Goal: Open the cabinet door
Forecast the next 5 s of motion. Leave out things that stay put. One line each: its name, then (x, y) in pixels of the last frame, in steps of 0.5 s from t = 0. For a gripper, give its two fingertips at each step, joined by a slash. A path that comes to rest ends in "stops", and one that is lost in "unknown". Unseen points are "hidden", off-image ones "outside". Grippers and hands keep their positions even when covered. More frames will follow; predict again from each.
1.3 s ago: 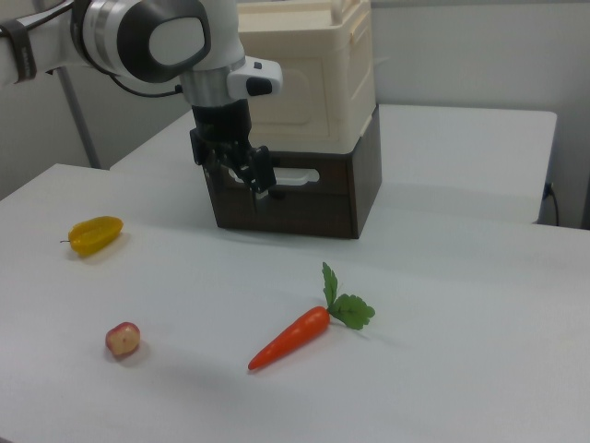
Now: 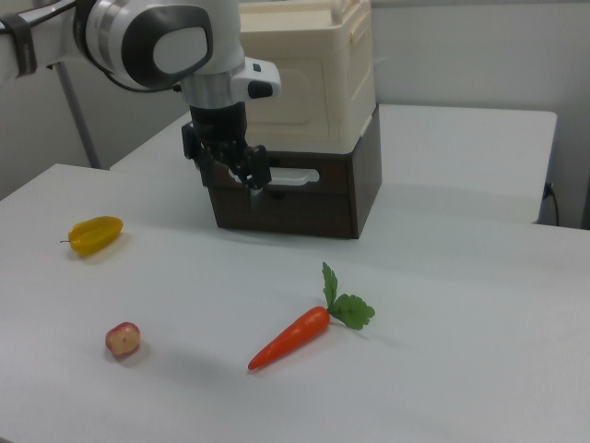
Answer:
cream cabinet door: (263, 99) (263, 99) (263, 99) (263, 99) (263, 99) (263, 99) (263, 99) (263, 99) (263, 99) (260, 103) (272, 113)
gripper: (253, 204)/(212, 186) (265, 157)/(223, 141) (243, 129)/(202, 119) (231, 112)/(193, 104) (216, 105)/(195, 101) (219, 104)/(200, 101) (213, 100)/(201, 98) (212, 98)/(206, 98) (210, 100)/(204, 99) (204, 109)/(198, 108) (218, 142)/(213, 140)

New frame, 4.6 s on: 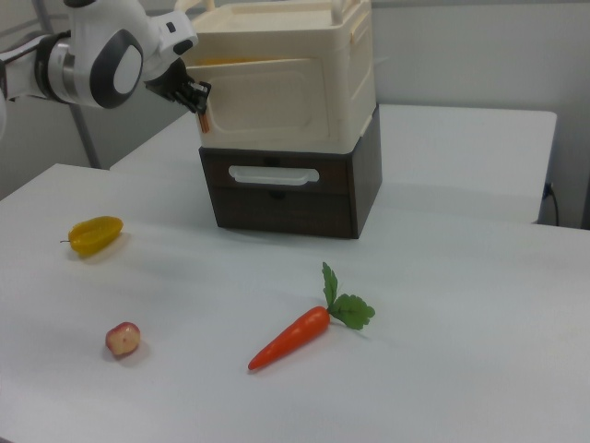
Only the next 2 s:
cream cabinet door: (260, 103) (273, 114) (295, 118) (318, 122) (336, 125)
gripper: (204, 110)/(198, 109) (222, 148)/(216, 146) (250, 190)/(216, 176) (247, 190)/(208, 175) (246, 191)/(207, 175)

